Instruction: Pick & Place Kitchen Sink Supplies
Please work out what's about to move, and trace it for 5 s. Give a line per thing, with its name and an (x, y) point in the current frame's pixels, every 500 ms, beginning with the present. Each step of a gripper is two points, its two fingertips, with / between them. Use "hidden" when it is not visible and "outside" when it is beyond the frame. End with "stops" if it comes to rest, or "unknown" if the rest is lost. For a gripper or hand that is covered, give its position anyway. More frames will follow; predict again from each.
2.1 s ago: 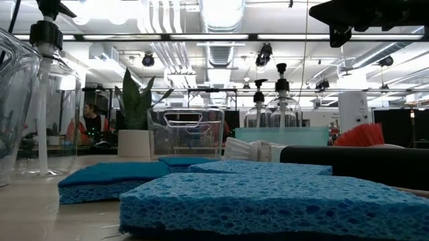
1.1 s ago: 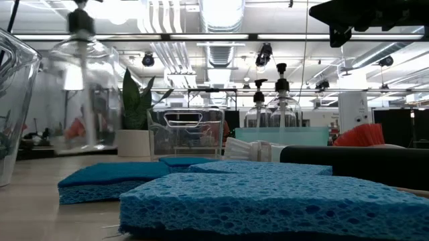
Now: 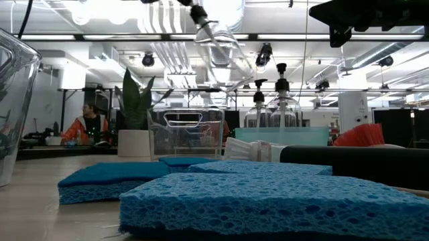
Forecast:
clear pump bottle: (217, 44) (235, 64) (244, 87) (249, 103) (250, 104) (251, 109) (256, 118) (264, 132) (265, 137) stops
clear pump bottle: (283, 114) (283, 114) (290, 114) (296, 114) stops
robot's left gripper: (189, 4)/outside (207, 28)/(211, 23) (221, 49)/(224, 45) (225, 66)/(229, 62) (225, 67)/(229, 61) (231, 73)/(236, 65) (217, 48)/(220, 39) (220, 42)/(218, 44) (238, 76)/(244, 75) (225, 116)/(238, 115) (228, 122)/(243, 120)
robot's right gripper: (309, 12)/(309, 12) (309, 12)/(309, 12) (310, 14)/(309, 14) (310, 15)/(310, 15) (309, 15)/(309, 15) (307, 20)/(307, 20) (307, 22)/(307, 22) stops

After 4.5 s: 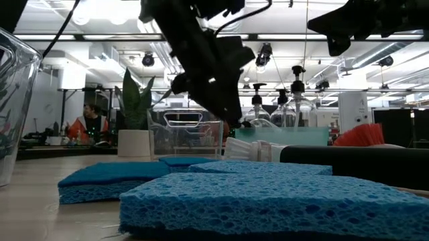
robot's left gripper: (226, 117)/(240, 116) (228, 122)/(242, 120) (215, 131)/(229, 131) (222, 128)/(236, 127) (228, 125)/(240, 123) (234, 121)/(238, 120) (226, 88)/(230, 86) (228, 56)/(229, 55) (227, 53)/(229, 50) (222, 28)/(226, 11) (191, 11)/outside
robot's right gripper: (308, 25)/(308, 25) (308, 25)/(308, 25) (308, 26)/(308, 26) (308, 26)/(308, 26) (308, 26)/(308, 26) (308, 26)/(308, 26) (308, 26)/(308, 26) (308, 26)/(308, 26) (305, 28)/(305, 28) (280, 44)/(273, 50) (253, 78)/(246, 80)

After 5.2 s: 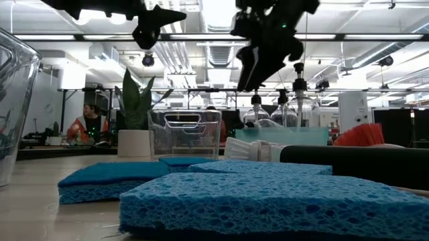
clear pump bottle: (268, 137) (268, 137) (268, 137) (263, 137) (261, 136) (260, 132) (251, 117) (246, 99) (245, 98) (251, 98) (254, 105)
robot's left gripper: (185, 14)/outside (181, 21)/(177, 1) (180, 23)/(176, 3) (180, 23)/(176, 4) (180, 23)/(176, 4) (181, 23)/(177, 3) (181, 23)/(177, 3) (181, 22)/(177, 2) (181, 21)/(177, 1) (181, 20)/outside (182, 23)/(180, 4)
robot's right gripper: (246, 89)/(239, 89) (241, 111)/(232, 110) (245, 125)/(235, 123) (235, 128)/(227, 126) (228, 126)/(225, 125) (225, 113)/(224, 112) (219, 78)/(218, 79) (227, 47)/(227, 49) (244, 47)/(245, 48) (246, 49)/(246, 50) (248, 57)/(249, 58)

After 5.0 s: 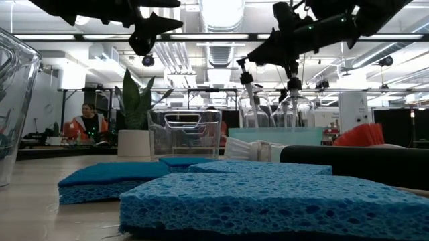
clear pump bottle: (254, 105) (255, 105) (255, 104) (253, 99) (253, 92) (259, 90) (255, 82) (250, 70) (248, 59) stops
clear pump bottle: (256, 121) (256, 121) (256, 121) (256, 121) (256, 122) (253, 133) (252, 137) stops
robot's left gripper: (182, 23)/(180, 4) (182, 23)/(180, 3) (182, 23)/(180, 3) (182, 24)/(180, 5) (182, 25)/(180, 6) (182, 25)/(180, 6) (182, 23)/(181, 4) (185, 19)/(184, 0) (199, 22)/(202, 12) (218, 42)/(223, 35) (231, 16)/(236, 8)
robot's right gripper: (248, 57)/(249, 58) (249, 55)/(249, 57) (254, 56)/(254, 57) (254, 51)/(254, 53) (254, 39)/(254, 40) (258, 44)/(258, 45) (258, 36)/(258, 36) (260, 17)/(260, 17) (261, 7)/(261, 7) (259, 5)/(259, 6) (259, 2)/(259, 2)

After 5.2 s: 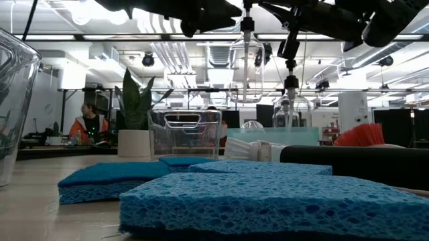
clear pump bottle: (247, 56) (247, 56) (247, 56) (248, 55) (250, 60) (252, 83) (252, 99) (253, 109) (254, 113) stops
robot's left gripper: (234, 21)/(241, 12) (241, 13)/outside (250, 15)/(257, 5) (251, 15)/(251, 14) (248, 22)/(249, 21) (249, 38)/(250, 37) (259, 67)/(259, 66) (258, 79)/(260, 77) (258, 79)/(264, 72) (256, 75)/(264, 65) (247, 76)/(255, 67)
robot's right gripper: (259, 2)/(259, 2) (259, 3)/(259, 3) (259, 3)/(259, 3) (260, 1)/(260, 1) outside outside outside outside outside stops

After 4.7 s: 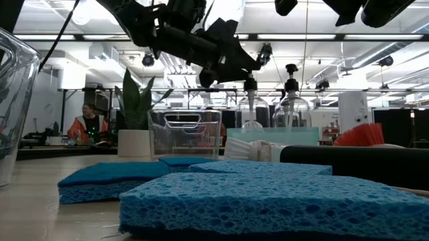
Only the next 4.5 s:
robot's left gripper: (252, 79)/(259, 69) (242, 79)/(250, 72) (237, 81)/(243, 73) (239, 65)/(242, 50) (252, 23)/(256, 4) outside (197, 51)/(191, 34) (186, 101)/(186, 88) (176, 154)/(182, 149) (178, 167)/(184, 165)
robot's right gripper: outside outside outside outside outside (352, 45)/(352, 45) (326, 55)/(326, 55) (312, 49)/(312, 50) stops

